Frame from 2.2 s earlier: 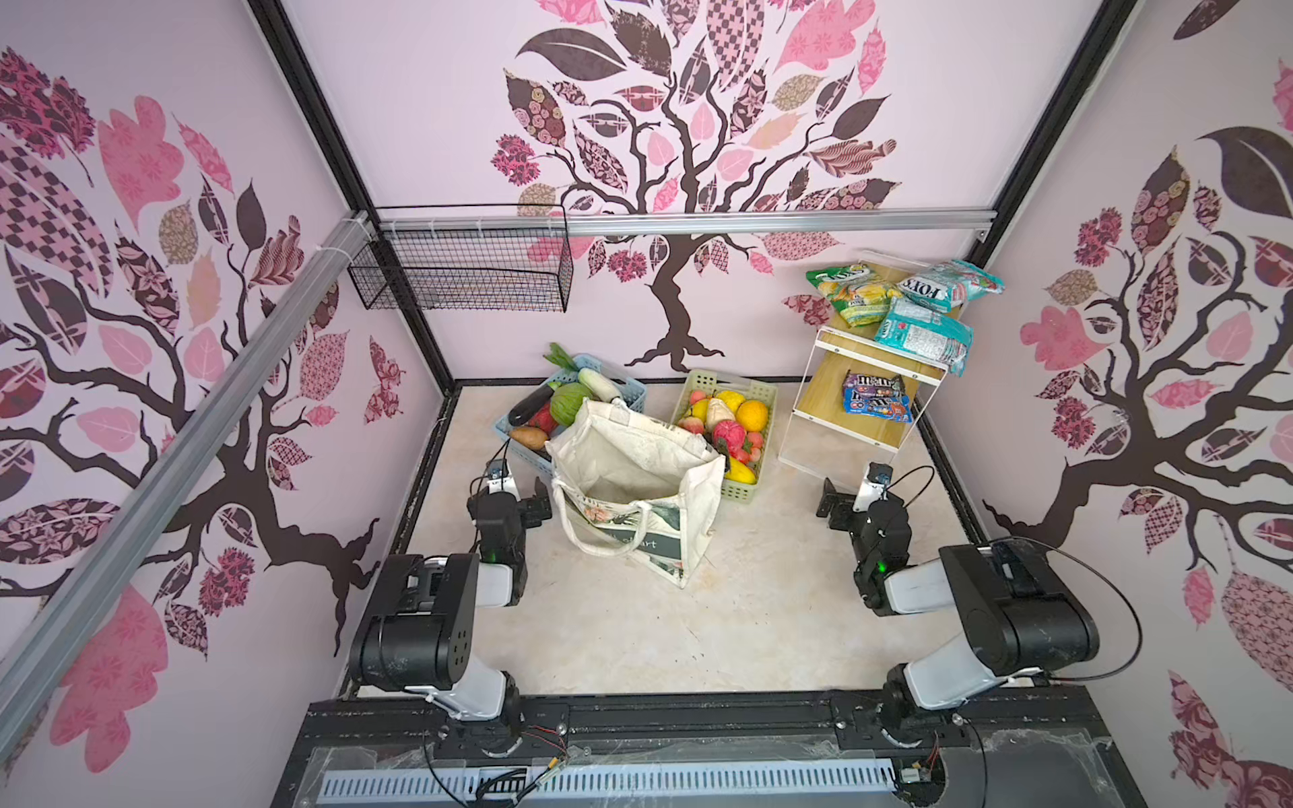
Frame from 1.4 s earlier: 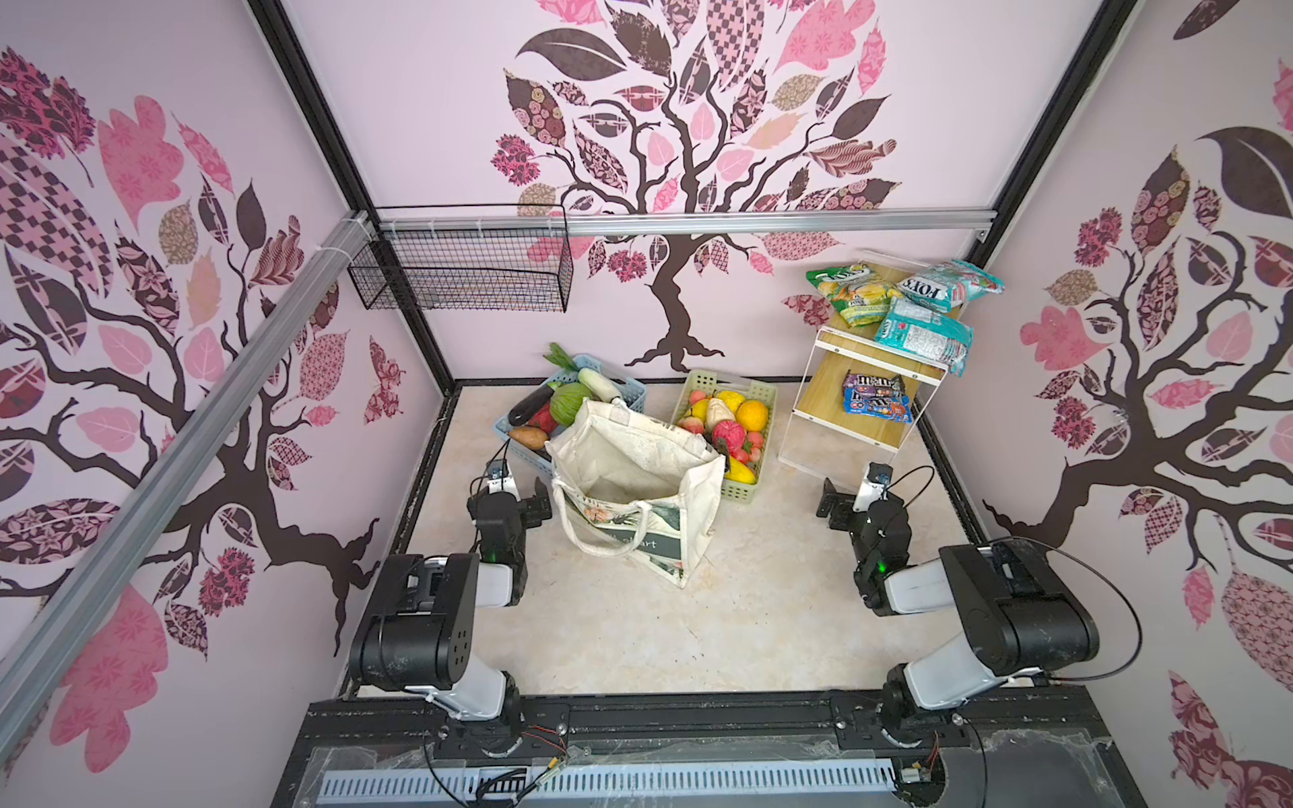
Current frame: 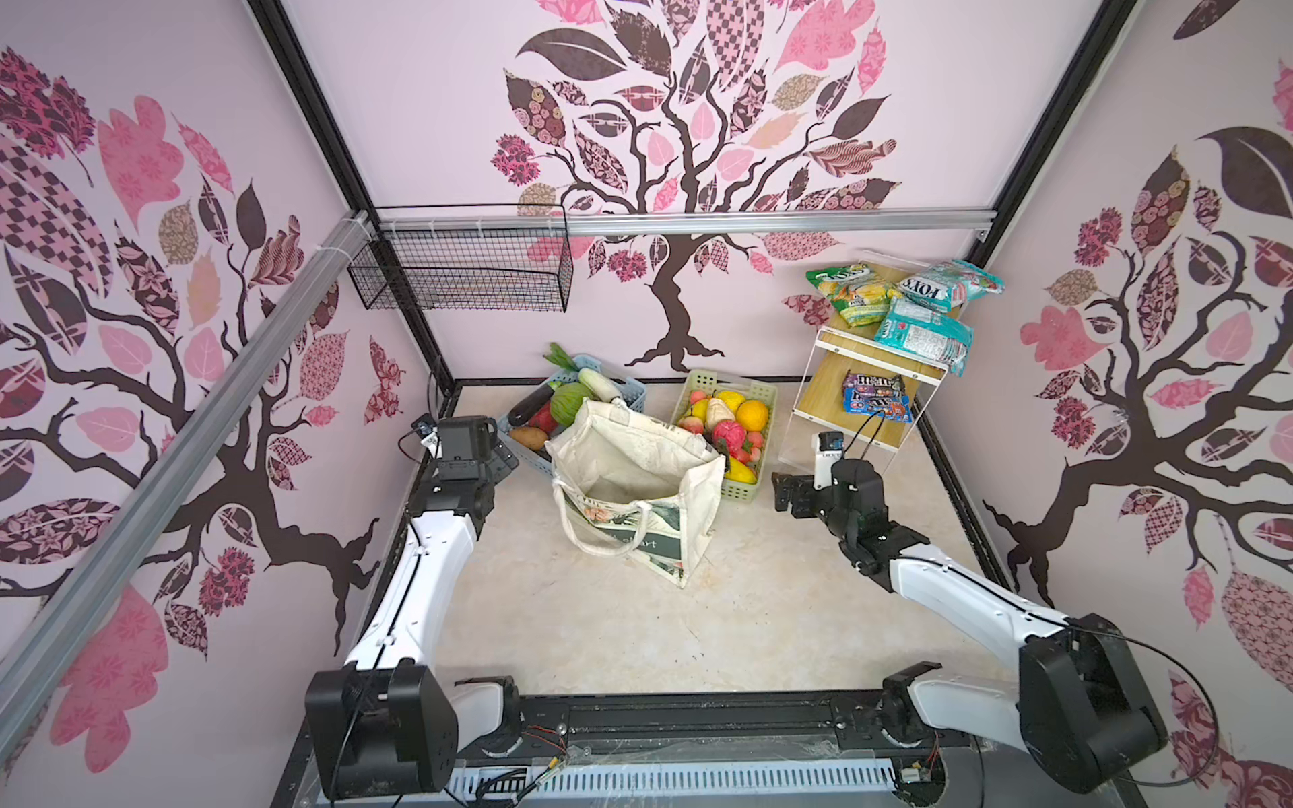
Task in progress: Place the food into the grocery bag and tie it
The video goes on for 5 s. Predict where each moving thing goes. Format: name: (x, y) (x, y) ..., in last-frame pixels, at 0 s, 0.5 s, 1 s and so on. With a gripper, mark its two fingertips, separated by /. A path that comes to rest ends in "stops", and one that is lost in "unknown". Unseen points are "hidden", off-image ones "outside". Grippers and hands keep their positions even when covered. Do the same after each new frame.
robot's left gripper: (453, 481)/(495, 449) (510, 493)/(558, 466) (585, 513)/(633, 492) (608, 498)/(635, 485) (608, 491)/(613, 490) (603, 495)/(607, 494) (603, 490)/(607, 490) (603, 487)/(607, 486) (591, 482)/(593, 482) (590, 487)/(591, 486) (586, 491)/(588, 491)
robot's right gripper: (774, 475)/(820, 473) (770, 481)/(814, 480) (768, 486)/(813, 485) (768, 483)/(812, 484) (773, 488)/(819, 488) (766, 468)/(811, 466) (754, 464)/(796, 462) (746, 452)/(779, 452) (725, 435)/(758, 437) (715, 430)/(749, 434) (710, 433)/(738, 436)

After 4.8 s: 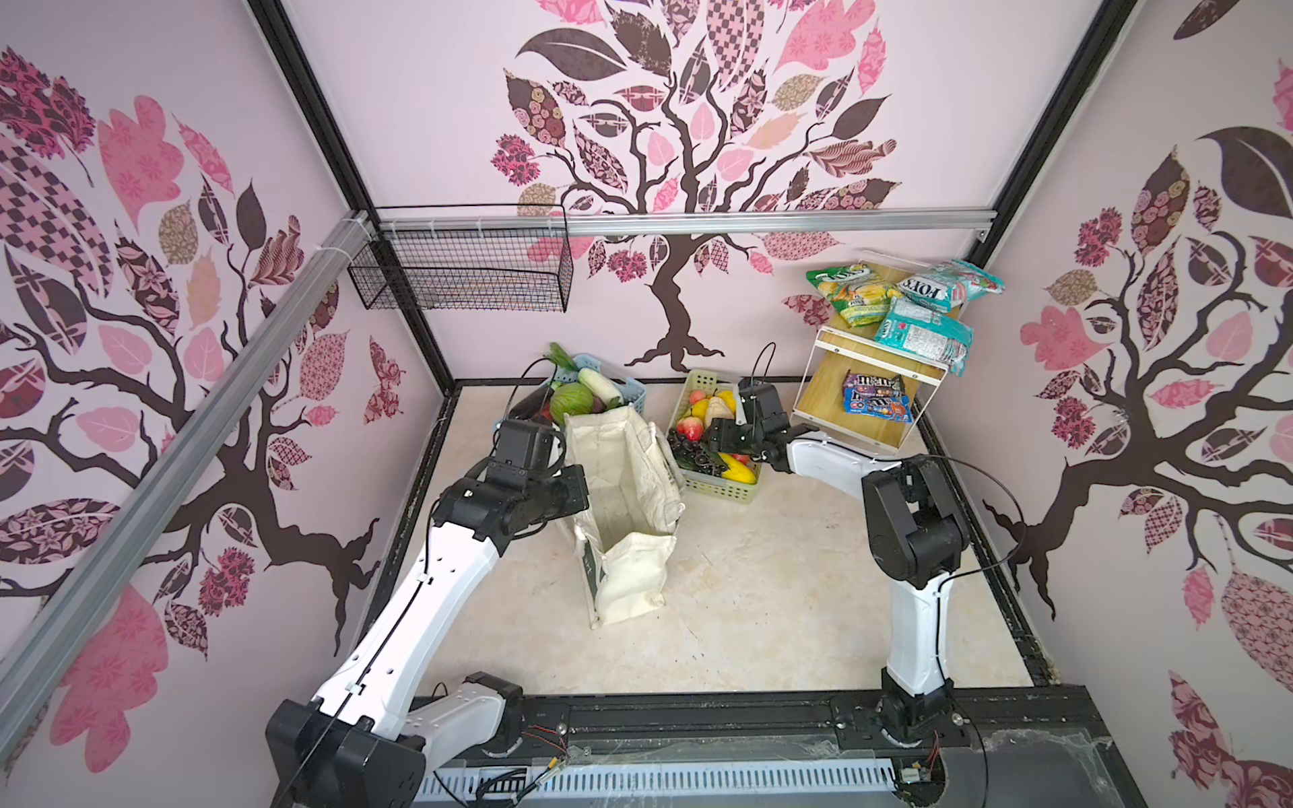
cream canvas tote bag: (622, 513) (640, 517) (644, 517) (644, 517) (644, 517) (643, 519) (638, 523) (631, 527) (630, 529) (636, 530) (643, 533)
pink dragon fruit: (727, 434) (731, 432) (741, 396) (642, 442) (626, 508) (634, 542) (634, 557) (639, 560) (638, 560) hidden hidden
robot's left gripper: (582, 490)/(584, 490) (597, 492)/(598, 491) (600, 492)/(601, 491) (600, 491)/(601, 491) (599, 491)/(600, 491) (607, 491)/(608, 491) (621, 491)/(622, 491) (620, 485)/(622, 485) (626, 485)/(627, 485) (633, 489)/(634, 489) (635, 493)/(636, 493)
robot's right gripper: (707, 432)/(739, 435) (718, 432)/(747, 433) (723, 398)/(755, 397) (626, 454)/(658, 434) (615, 534)/(641, 506) (625, 568)/(646, 538) (624, 580)/(646, 556) (628, 585)/(649, 569) (610, 574)/(633, 564) (596, 583)/(621, 576) (584, 569)/(609, 563)

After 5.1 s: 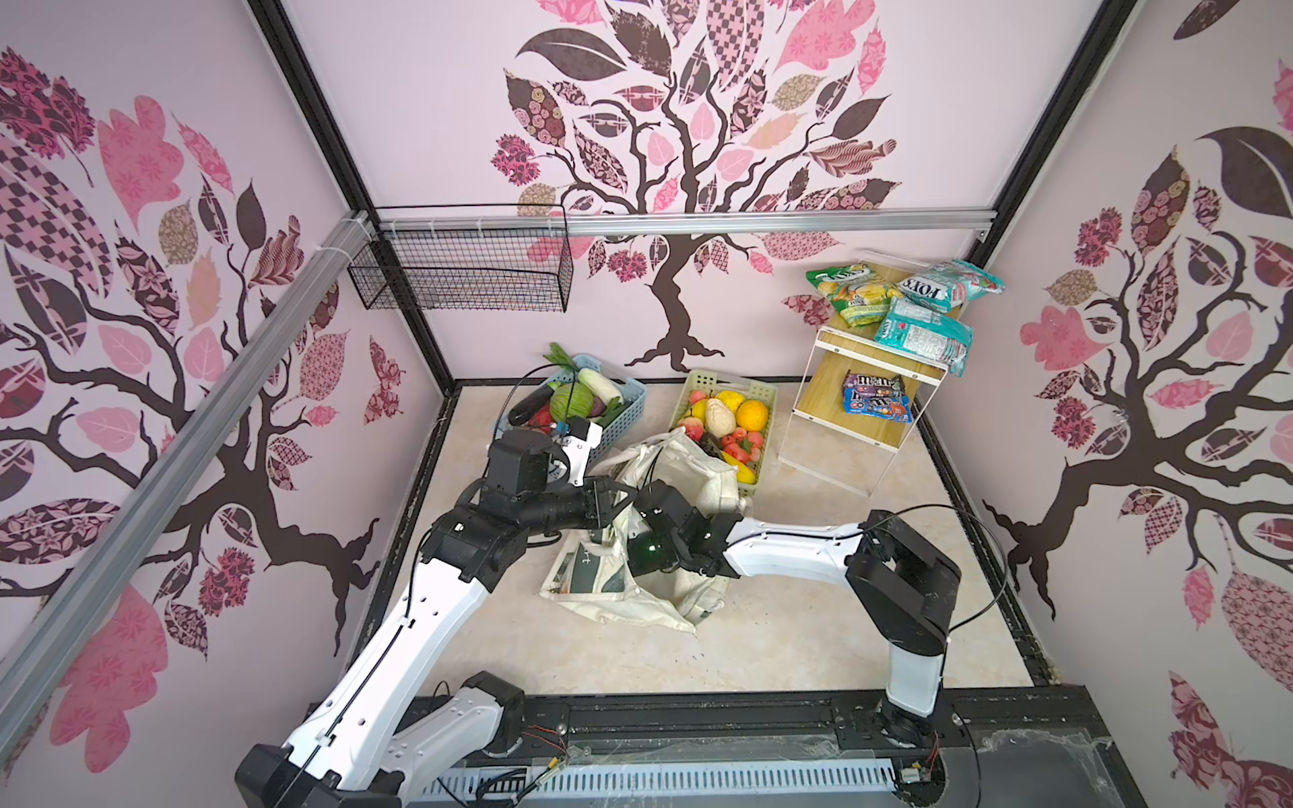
robot's left gripper: (635, 494)/(636, 494) (639, 501)/(640, 501) (636, 499)/(637, 499) (614, 499)/(615, 499) (610, 495)/(611, 494) (608, 494)/(609, 494) (607, 495)/(608, 494) (588, 501)/(590, 501) (565, 507)/(566, 506) stops
robot's right gripper: (582, 571)/(607, 565) (604, 560)/(633, 555) (607, 558)/(646, 548) (620, 554)/(653, 540) (649, 531)/(676, 519) (693, 503)/(722, 497) (704, 505)/(719, 501) (695, 485)/(696, 485) (670, 474)/(672, 474) (677, 458)/(700, 452) (727, 453)/(750, 453)

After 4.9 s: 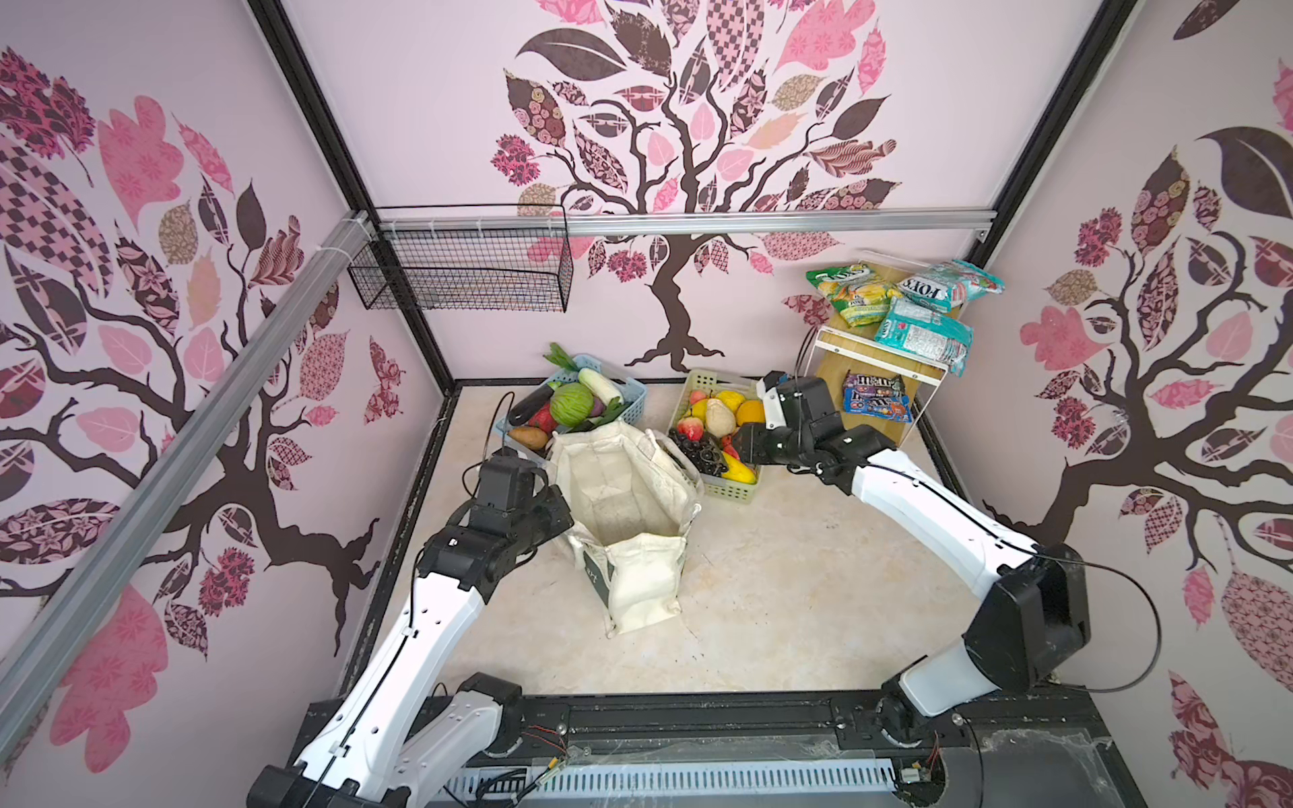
dark grape bunch: (701, 452) (701, 452) (701, 452) (701, 450) (709, 430) (699, 417) (661, 432) (632, 473) (621, 518) stops
robot's left gripper: (562, 507)/(564, 507) (565, 504)/(566, 504) (566, 504)/(567, 503) (566, 504)/(568, 503) (568, 503)/(569, 502) (572, 502)/(574, 501) (575, 502)/(576, 501) (576, 502)/(577, 501) (578, 502)/(580, 502) stops
robot's right gripper: (731, 441)/(754, 441) (715, 463)/(738, 463) (711, 464)/(722, 464) (715, 462)/(717, 462) (717, 429)/(719, 429) (717, 410)/(718, 410) (668, 419)/(669, 418) (641, 471)/(642, 470) (628, 512)/(630, 511) (624, 534)/(625, 533) (624, 553)/(626, 551)

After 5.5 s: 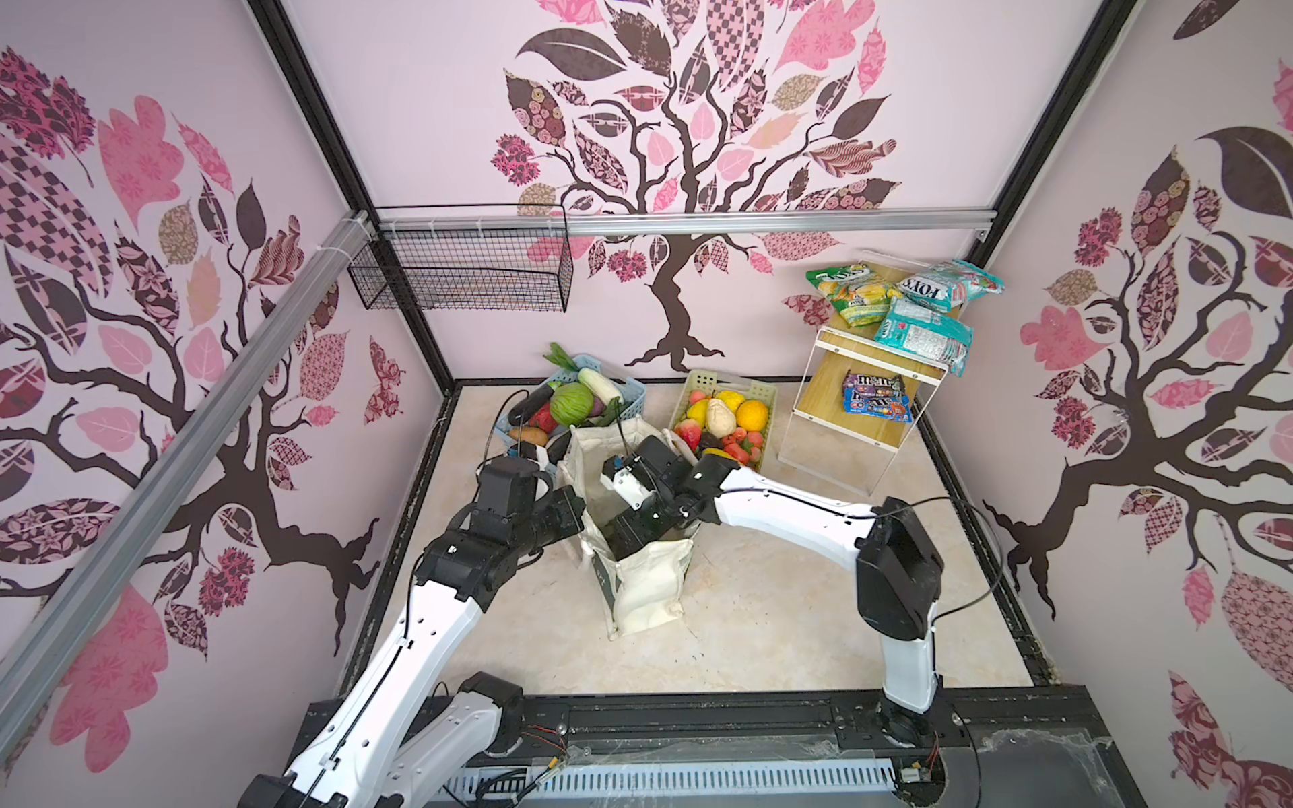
yellow mango: (727, 467) (727, 467) (727, 467) (729, 467) (731, 467) (731, 461) (731, 452) (731, 442) (718, 416) (665, 443) (637, 470)
robot's right gripper: (616, 541)/(636, 524) (664, 448)/(694, 436) (717, 447)/(751, 446) (709, 455)/(742, 450) (711, 465)/(743, 457) (713, 461)/(736, 454) (714, 448)/(737, 443) (717, 430)/(738, 426) (707, 403)/(729, 398) (649, 437)/(668, 427) (616, 468)/(634, 457)

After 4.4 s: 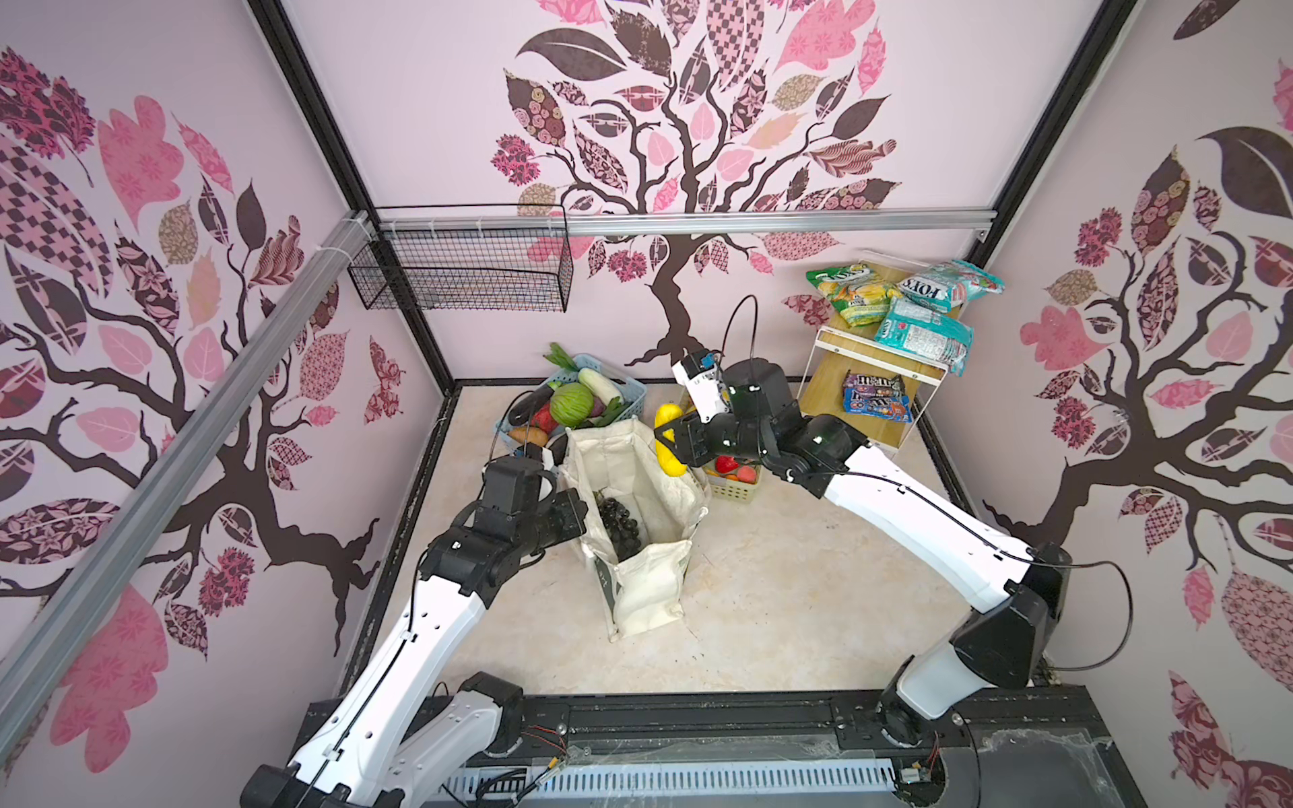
cream canvas tote bag: (636, 523) (636, 523) (636, 526) (636, 527) (636, 527) (636, 527) (639, 528) (642, 529) (648, 530) (663, 531) (670, 532)
dark grape bunch: (616, 521) (616, 521) (618, 526) (618, 527) (618, 527) (618, 523) (622, 522) (625, 520) (631, 520) (647, 524) (655, 526)
yellow mango: (671, 438) (640, 463) (623, 499) (620, 521) (622, 534) (622, 539) (626, 540) (630, 541) (636, 544) (655, 555) (667, 561)
robot's left gripper: (586, 509)/(587, 508) (588, 508)/(589, 508) (588, 508)/(590, 508) (588, 509)/(589, 508) (588, 509)/(589, 509) (587, 509)/(588, 508) (587, 509)/(589, 508) (591, 507)/(593, 507) (591, 504)/(603, 500) (582, 480)/(612, 471) (541, 462)/(569, 448)
robot's right gripper: (657, 432)/(676, 423) (624, 459)/(641, 448) (605, 498)/(622, 487) (608, 531)/(624, 520) (605, 544)/(631, 528) (606, 514)/(637, 494) (665, 467)/(701, 453) (692, 485)/(700, 482) (709, 497)/(710, 497) (734, 502)/(735, 502) (737, 501)/(738, 500)

